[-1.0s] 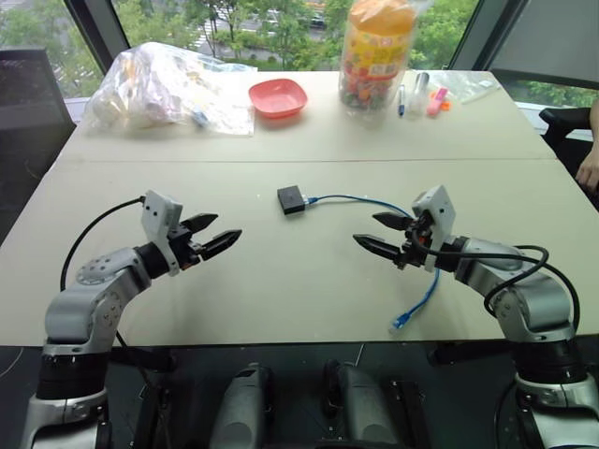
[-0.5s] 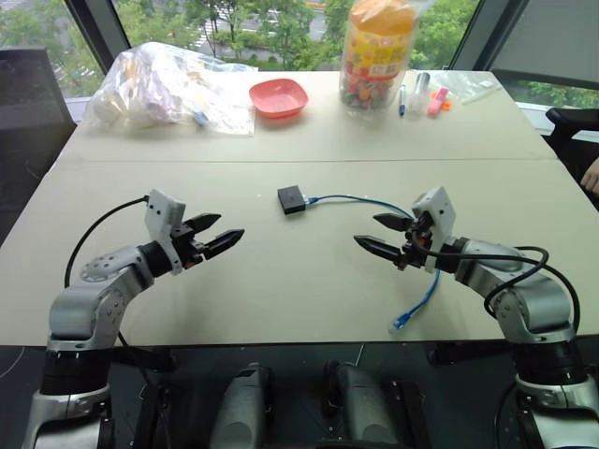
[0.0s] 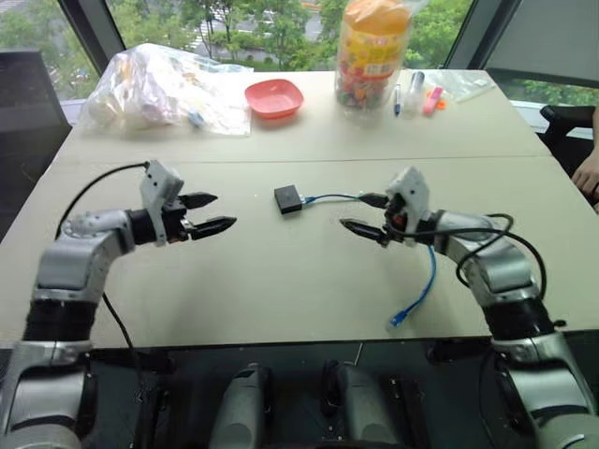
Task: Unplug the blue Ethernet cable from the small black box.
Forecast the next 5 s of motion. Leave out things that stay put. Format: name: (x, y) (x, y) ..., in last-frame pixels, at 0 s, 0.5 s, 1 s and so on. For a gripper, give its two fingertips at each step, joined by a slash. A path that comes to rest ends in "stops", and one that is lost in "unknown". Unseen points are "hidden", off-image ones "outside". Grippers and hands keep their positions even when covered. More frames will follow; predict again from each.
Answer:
small black box: (287, 199) (280, 195) (274, 189) (283, 133) (282, 127) (275, 115) (270, 96) (275, 114) (281, 118) (283, 121) (268, 121)
blue Ethernet cable: (405, 230) (396, 230) (387, 230) (395, 202) (393, 197) (392, 187) (391, 171) (401, 180) (404, 181) (412, 183) (430, 191)
left gripper: (218, 197)/(237, 219) (208, 200)/(228, 222) (198, 207)/(221, 225) (233, 134)/(248, 138) (272, 122)/(282, 127) (274, 103)/(280, 108) (267, 83)/(271, 87) (273, 99)/(277, 103) (279, 103)/(282, 106) (281, 107)/(285, 110) (266, 107)/(269, 110)
right gripper: (358, 197)/(340, 221) (326, 191)/(314, 207) (300, 196)/(296, 202) (311, 139)/(308, 143) (312, 132)/(309, 136) (309, 133)/(306, 134) (307, 136)/(304, 132) (308, 126)/(306, 120) (306, 123)/(304, 117) (307, 123)/(304, 119) (334, 119)/(332, 115)

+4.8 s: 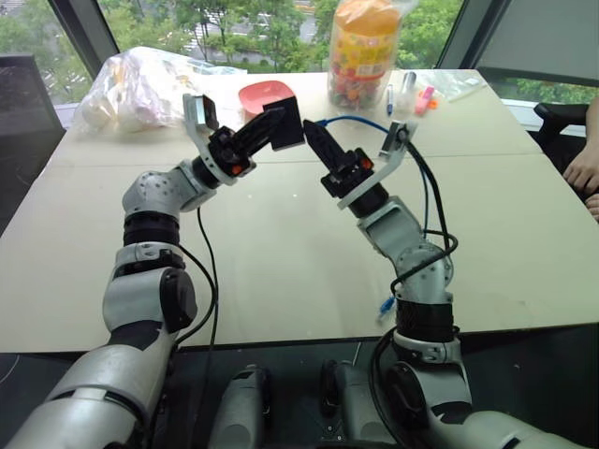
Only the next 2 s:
small black box: (284, 123) (245, 119) (272, 142) (299, 165) (312, 181)
blue Ethernet cable: (410, 181) (461, 206) (463, 219) (465, 232) (466, 238)
left gripper: (282, 109)/(285, 111) (241, 105)/(245, 109) (271, 130)/(275, 136) (302, 155)/(305, 163) (315, 170)/(318, 181)
right gripper: (307, 123)/(304, 120) (374, 111)/(373, 107) (373, 148)/(361, 150) (371, 185)/(350, 193) (376, 199)/(350, 208)

